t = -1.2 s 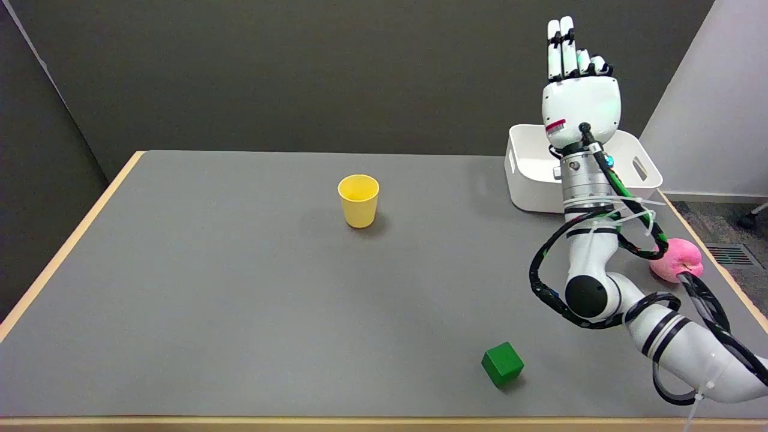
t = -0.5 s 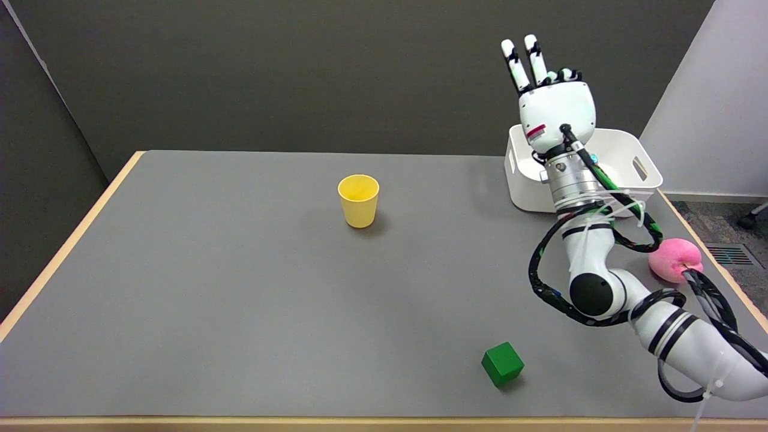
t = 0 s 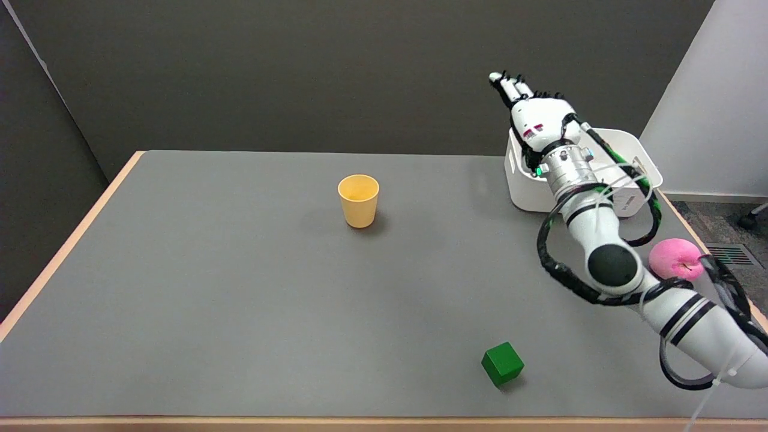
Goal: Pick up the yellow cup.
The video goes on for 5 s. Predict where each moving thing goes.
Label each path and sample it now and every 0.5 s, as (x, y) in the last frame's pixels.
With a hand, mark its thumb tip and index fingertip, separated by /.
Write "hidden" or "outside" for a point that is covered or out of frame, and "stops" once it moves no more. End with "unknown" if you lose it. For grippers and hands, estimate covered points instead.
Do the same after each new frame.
five-fingered robot hand: (528, 162)/(493, 77) (495, 170)/(465, 89) (483, 167)/(447, 98) (489, 183)/(444, 120) (473, 206)/(420, 156) (444, 220)/(388, 174) (417, 225)/(361, 181) (406, 221)/(350, 179) (406, 210)/(352, 167) (420, 208)/(371, 167) (423, 211)/(374, 170)

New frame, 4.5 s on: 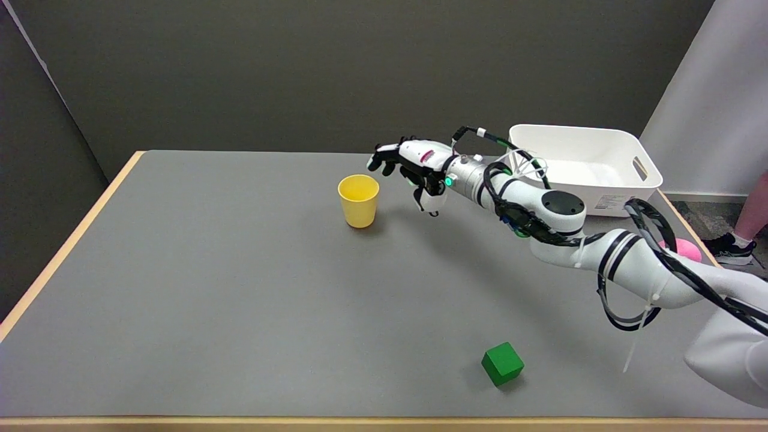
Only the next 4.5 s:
five-fingered robot hand: (420, 208)/(371, 167) (423, 211)/(374, 170) (426, 214)/(377, 173) (420, 220)/(371, 179) (418, 223)/(367, 181) (418, 228)/(370, 187) (418, 232)/(373, 192) stops

